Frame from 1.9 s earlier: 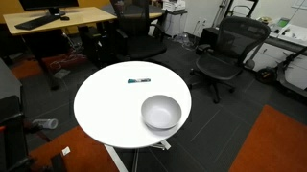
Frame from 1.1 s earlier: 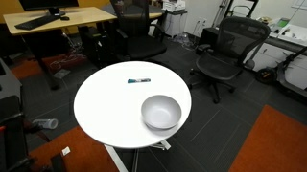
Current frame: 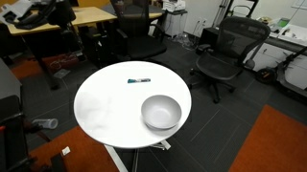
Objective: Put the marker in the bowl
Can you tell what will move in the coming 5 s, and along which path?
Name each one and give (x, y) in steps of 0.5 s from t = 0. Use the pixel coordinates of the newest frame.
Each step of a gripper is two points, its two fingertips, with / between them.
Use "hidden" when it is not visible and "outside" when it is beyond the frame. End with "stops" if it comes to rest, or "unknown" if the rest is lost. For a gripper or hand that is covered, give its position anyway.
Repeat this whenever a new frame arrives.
gripper: (84, 60)/(81, 49) (105, 61)/(103, 51) (119, 64)/(117, 55) (128, 71)/(126, 61) (134, 74)/(133, 64) (138, 75)/(137, 66) (140, 79)/(139, 69) (141, 83)/(140, 73) (140, 85)/(140, 77) (141, 83)/(140, 81) (140, 82)/(140, 80)

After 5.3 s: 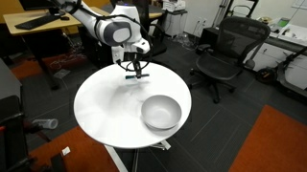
teal marker: (137, 76) (130, 81) (122, 86) (119, 98) (120, 109) (119, 117) (118, 118) (119, 121) stops
gripper: (139, 78)/(139, 76) (131, 79)/(130, 77) (125, 88)/(124, 85) (122, 101)/(121, 98) (122, 114)/(123, 111) (119, 119)/(121, 116) (118, 121)/(120, 118) (120, 124)/(122, 121) (121, 127)/(125, 117) (119, 117)/(127, 102) (110, 103)/(116, 87)

